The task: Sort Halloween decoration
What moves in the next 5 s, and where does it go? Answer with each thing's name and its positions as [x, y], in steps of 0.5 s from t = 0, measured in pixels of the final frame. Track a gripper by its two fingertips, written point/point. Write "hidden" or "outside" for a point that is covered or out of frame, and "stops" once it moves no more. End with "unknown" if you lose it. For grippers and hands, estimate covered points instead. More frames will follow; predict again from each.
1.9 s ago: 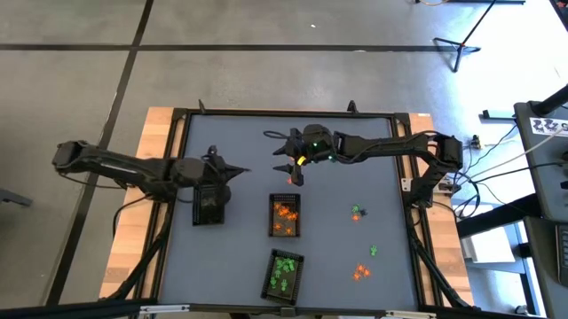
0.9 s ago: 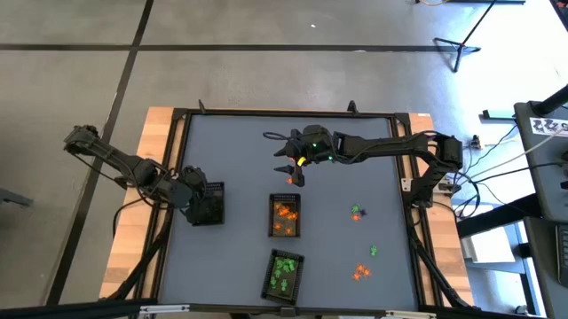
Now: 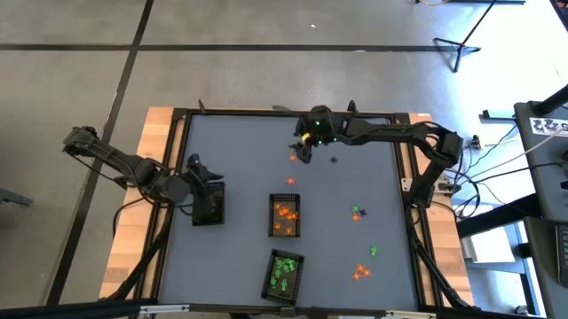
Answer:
green toy skeleton: hidden hidden hidden [288, 142] [286, 170] [288, 239] [289, 258] [288, 262] stops
robot's left gripper: [223, 179]/[225, 185] [240, 171]/[241, 177] [243, 169]/[244, 175] [243, 169]/[244, 175] [243, 169]/[243, 174] [243, 169]/[243, 174] [243, 169]/[243, 175] [243, 170]/[243, 175] [245, 168]/[246, 174] [258, 187]/[259, 193] [263, 192]/[263, 198]
robot's right gripper: [289, 148]/[293, 137] [289, 147]/[295, 138] [291, 149]/[296, 140] [293, 145]/[293, 144] [289, 163]/[289, 163] [292, 241]/[292, 241] [295, 260]/[291, 254] [305, 229]/[303, 219] [325, 246]/[324, 235] [354, 269]/[356, 259] [361, 275]/[363, 265]

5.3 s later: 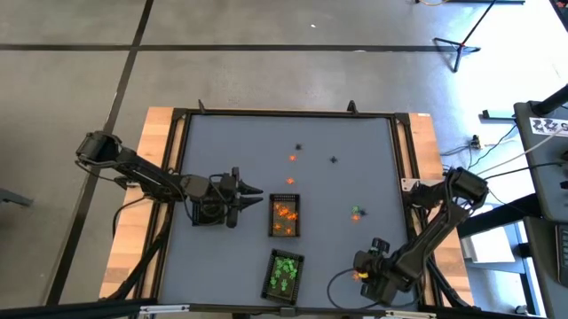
orange toy spider: hidden hidden [360, 221] [346, 219] [331, 218] [316, 216] [316, 216] hidden hidden hidden [316, 216]
orange toy spider: [356, 217] [356, 217] [356, 217] [355, 217] [354, 216] [352, 215] [324, 219] [279, 206] stops
robot's right gripper: [362, 274]/[364, 264] [362, 263]/[363, 258] [357, 248]/[357, 247] [360, 228]/[364, 223] [361, 221]/[366, 215] [358, 224]/[358, 223] [327, 220]/[328, 220] [292, 217]/[293, 216] [293, 217]/[294, 206] [307, 215]/[309, 206] [313, 217]/[315, 208]

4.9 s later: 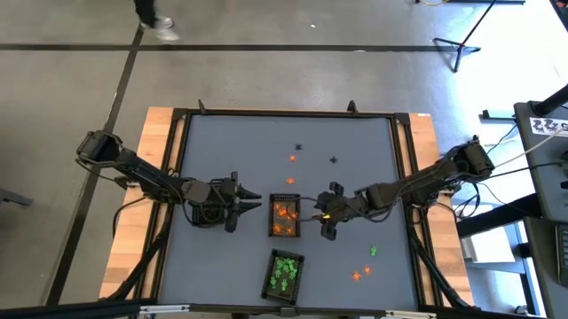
orange toy spider: [316, 216] [316, 216] [315, 216] [311, 218] [311, 214] [309, 211] hidden [320, 237] hidden hidden hidden
robot's right gripper: [312, 217]/[314, 208] [314, 218]/[316, 210] [316, 215]/[319, 207] [313, 218]/[316, 211] [315, 215]/[315, 214] [312, 211]/[312, 211] [287, 217]/[287, 214] [290, 186]/[293, 176] [310, 233]/[311, 225] [322, 245]/[323, 237] [324, 236]/[324, 236]

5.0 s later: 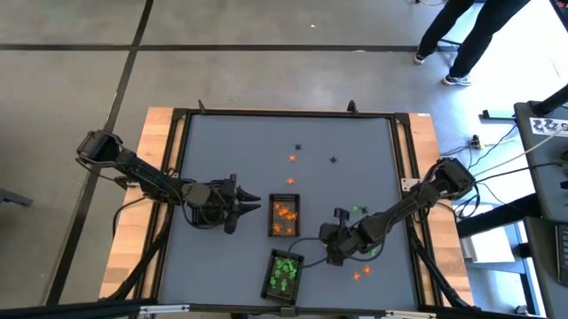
orange toy spider: hidden [312, 228] [294, 216] [284, 210] stops
orange toy spider: [292, 158] [292, 158] [292, 158] [292, 158] hidden hidden hidden hidden [289, 199] [293, 204] [294, 204]
robot's right gripper: [324, 236]/[324, 236] [319, 230]/[319, 230] [293, 217]/[293, 217] [288, 207]/[289, 197] [288, 167]/[292, 158] [290, 159]/[294, 152] [291, 160]/[293, 156] [292, 165]/[292, 164] [284, 214]/[284, 210] [286, 198]/[288, 187] [292, 184]/[294, 175]

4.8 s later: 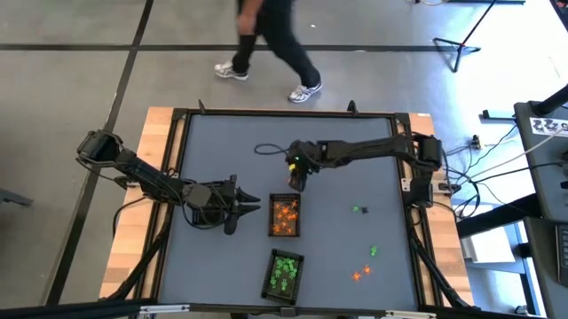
orange toy spider: hidden [290, 181] hidden hidden [281, 214] stops
black toy spider: hidden [298, 147] [298, 147] [298, 147] [298, 147] [298, 147] hidden hidden hidden [291, 148] [277, 164]
robot's left gripper: [260, 201]/[260, 207] [260, 199]/[261, 205] [260, 199]/[261, 205] [260, 201]/[260, 207] [260, 201]/[260, 207] [260, 201]/[260, 207] [260, 199]/[260, 205] [251, 186]/[252, 192] [250, 191]/[251, 196] [251, 190]/[251, 195] [251, 183]/[253, 189]
robot's right gripper: [290, 177]/[295, 168] [292, 184]/[295, 175] [290, 173]/[290, 172] [286, 179]/[286, 179] [285, 210]/[285, 209] [296, 193]/[297, 183] [297, 151]/[301, 143] [298, 149]/[302, 142] [300, 148]/[300, 147] [296, 150]/[296, 150] [281, 165]/[281, 165]

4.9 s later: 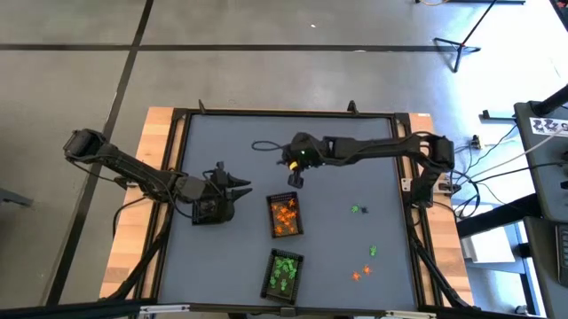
black toy spider: [279, 163] [272, 167] [270, 167] stops
robot's left gripper: [251, 184]/[252, 189] [252, 178]/[254, 185] [254, 179]/[256, 187] [256, 180]/[258, 189] [256, 177]/[258, 186] [256, 175]/[259, 184] [257, 175]/[259, 183] [256, 162]/[259, 171] [258, 162]/[263, 173] [266, 160]/[270, 171] [267, 165]/[268, 167]
robot's right gripper: [283, 162]/[283, 162] [276, 167]/[276, 167] [275, 167]/[275, 167] [274, 167]/[274, 167] [274, 167]/[274, 167] [274, 167]/[274, 167] [274, 167]/[274, 167] [268, 168]/[268, 168] stops

